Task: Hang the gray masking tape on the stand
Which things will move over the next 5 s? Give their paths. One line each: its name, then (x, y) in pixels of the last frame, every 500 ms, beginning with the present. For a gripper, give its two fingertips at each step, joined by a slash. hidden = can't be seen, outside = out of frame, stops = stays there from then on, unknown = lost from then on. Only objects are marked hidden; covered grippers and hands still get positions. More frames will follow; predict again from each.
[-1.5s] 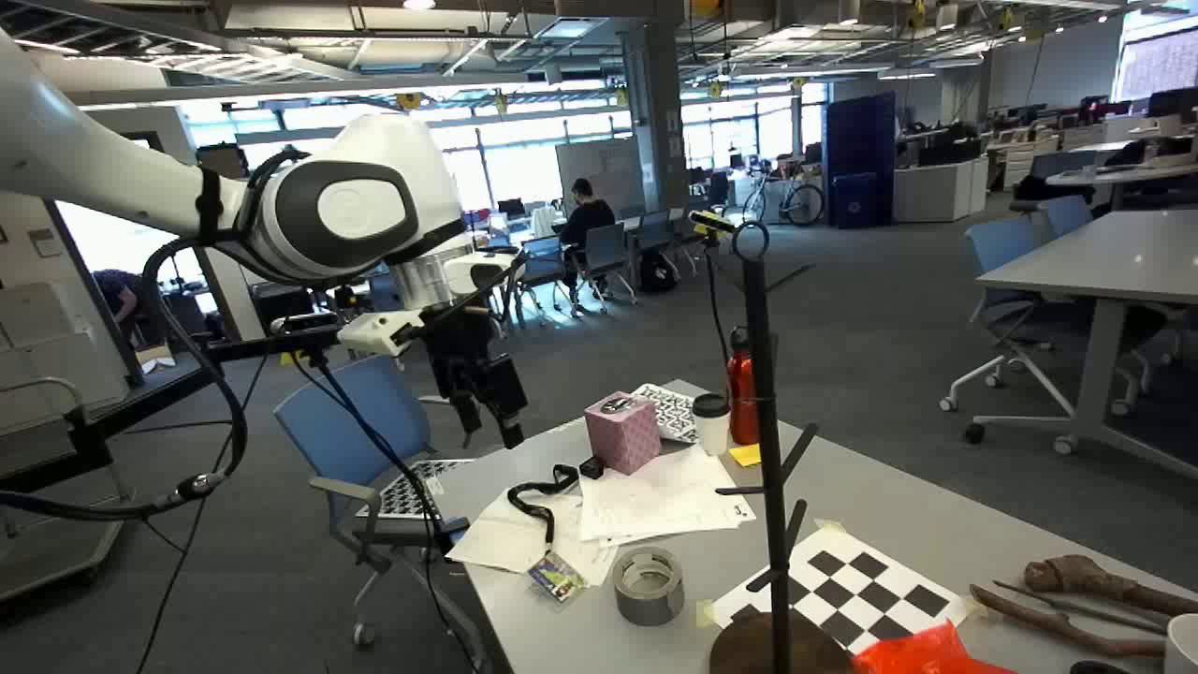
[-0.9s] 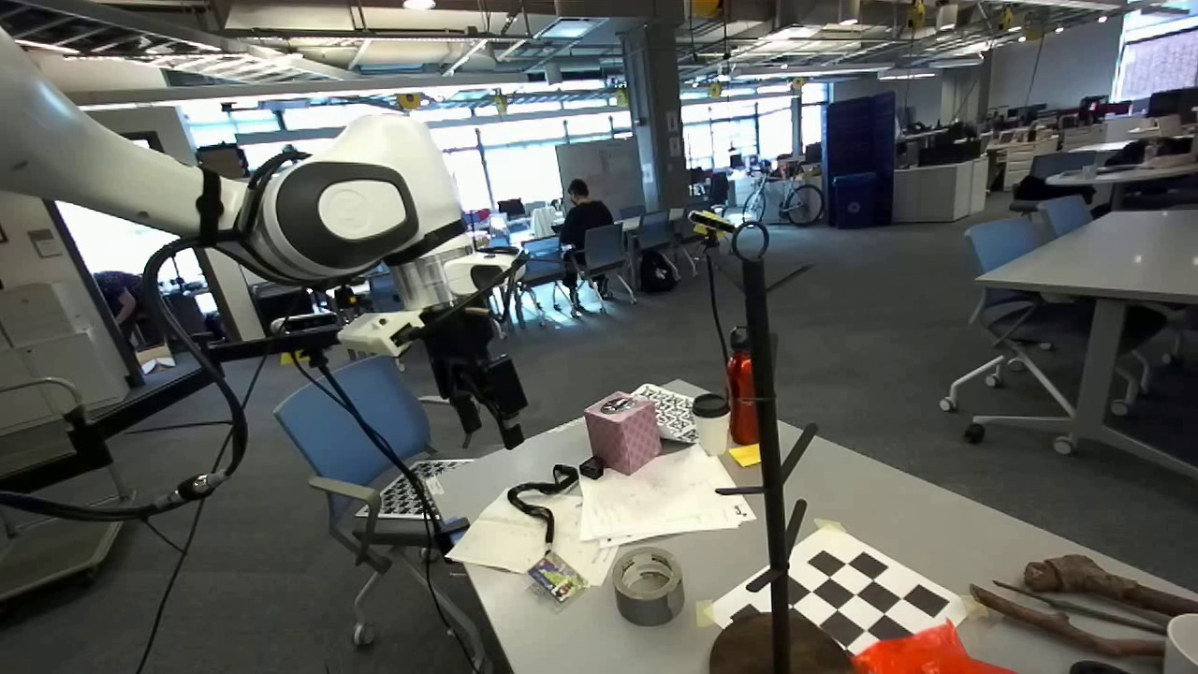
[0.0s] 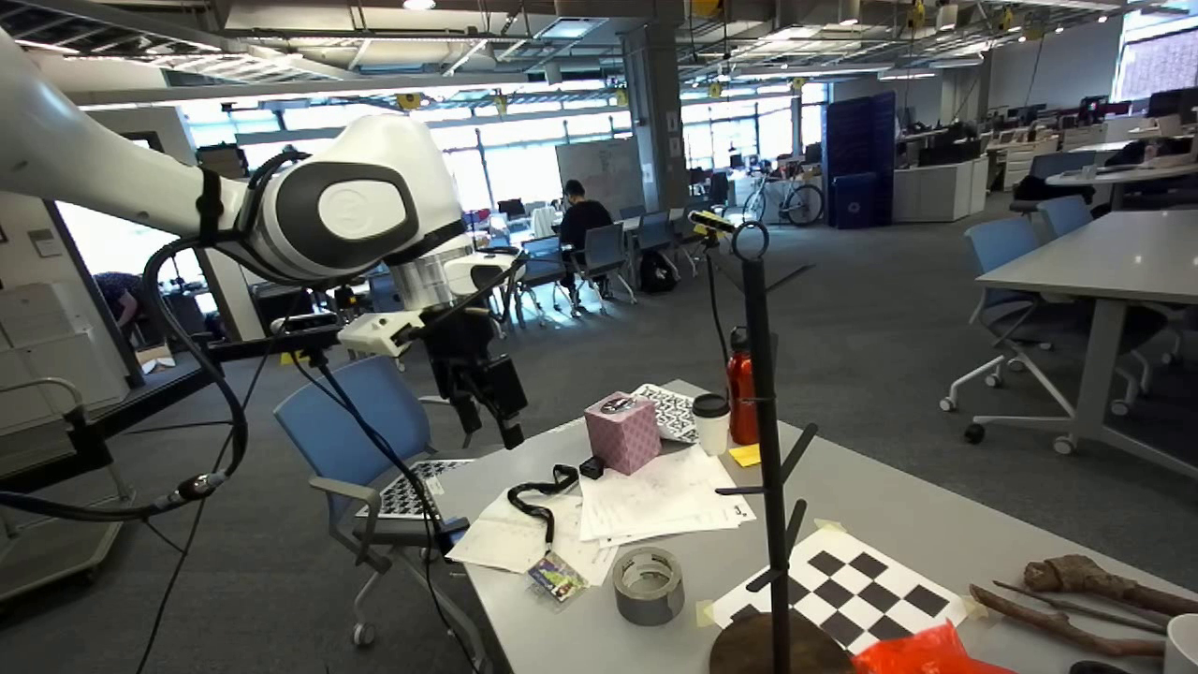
gripper: (516, 444)/(477, 431) (516, 444)/(477, 431) (522, 458)/(485, 442) (543, 494)/(514, 468) (583, 544)/(560, 510) (588, 546)/(566, 511) (629, 586)/(610, 541) (640, 600)/(624, 553) (641, 627)/(626, 579) (647, 630)/(633, 584) (650, 635)/(637, 588)

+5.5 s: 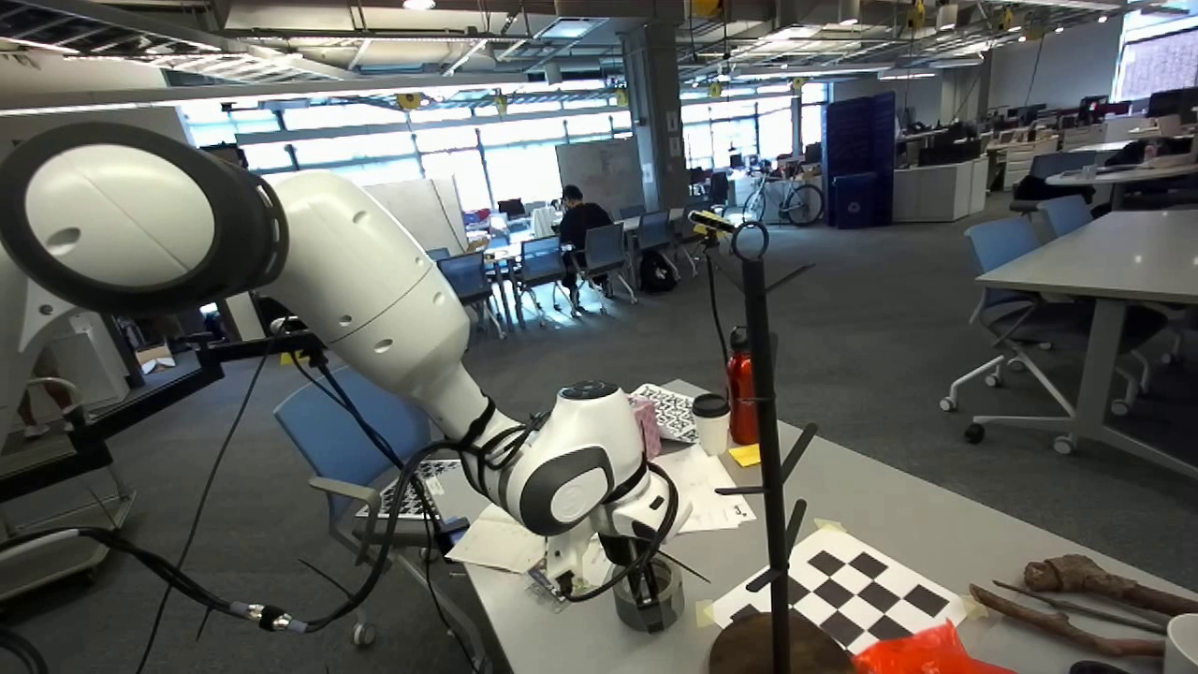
gray tape roll: (648, 594) (637, 594) (612, 588) (599, 583) (591, 587) (584, 587) (584, 601) (584, 615) (584, 625) (589, 632) (613, 641)
gripper: (655, 629)/(649, 607) (646, 620)/(644, 612) (616, 614)/(614, 606) (612, 609)/(609, 601) (600, 608)/(597, 600) (593, 608)/(590, 600) (600, 632)/(598, 623) (589, 654)/(589, 642) (583, 660)/(584, 649) (585, 668)/(586, 656) outside

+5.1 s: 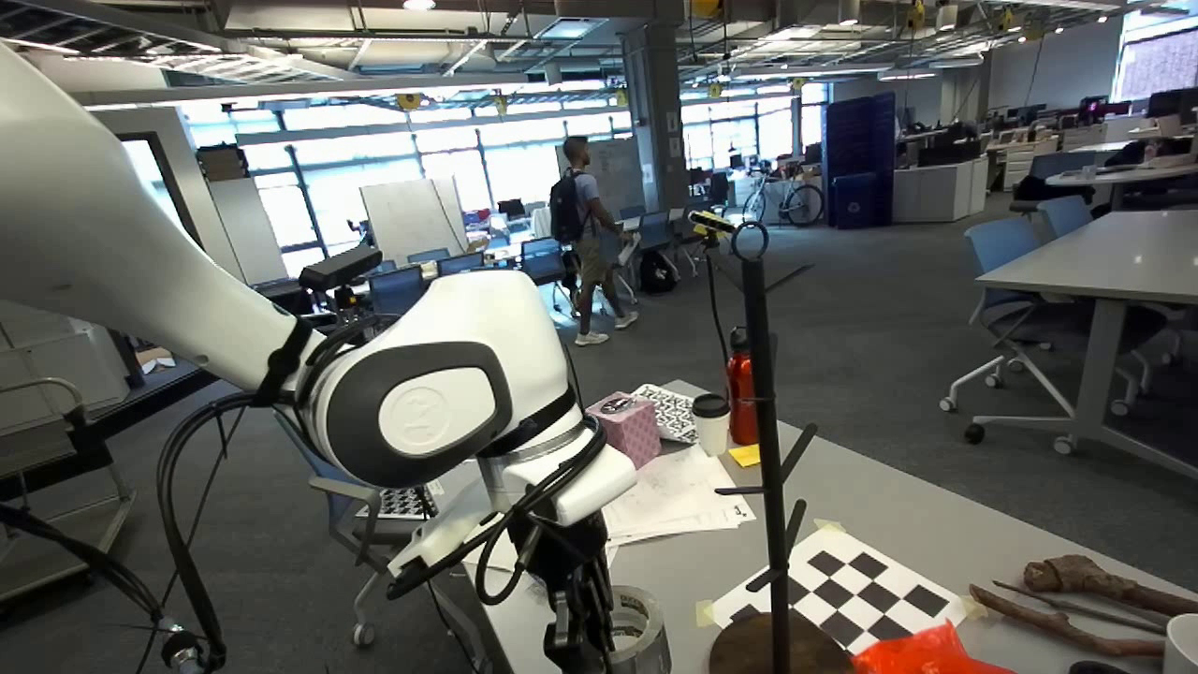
gray tape roll: (616, 642) (644, 619) (656, 606) (671, 600) (713, 603) (726, 606) (726, 608) (730, 608) (735, 607) (741, 607) (747, 609)
gripper: outside (633, 669)/(635, 654) (649, 648)/(652, 632) (655, 651)/(658, 634) (708, 653)/(711, 634) (711, 666)/(715, 647) (709, 672)/(713, 654) (721, 657)/(725, 637) (739, 633)/(743, 615) (737, 653)/(740, 634) (734, 667)/(737, 648)

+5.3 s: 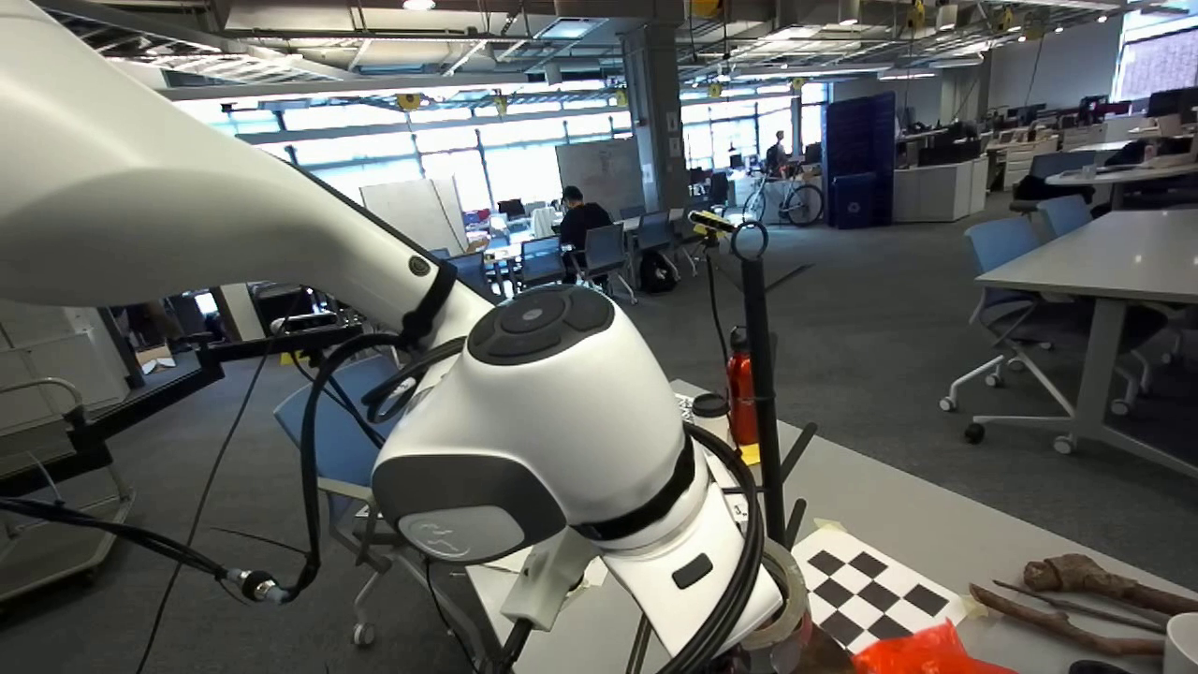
gripper: (738, 665)/(741, 646) (746, 659)/(749, 641) (746, 658)/(748, 639) outside/(755, 607) outside/(762, 623) outside/(762, 651) (690, 656)/(689, 568) (643, 530)/(635, 473) (604, 494)/(601, 445) stops

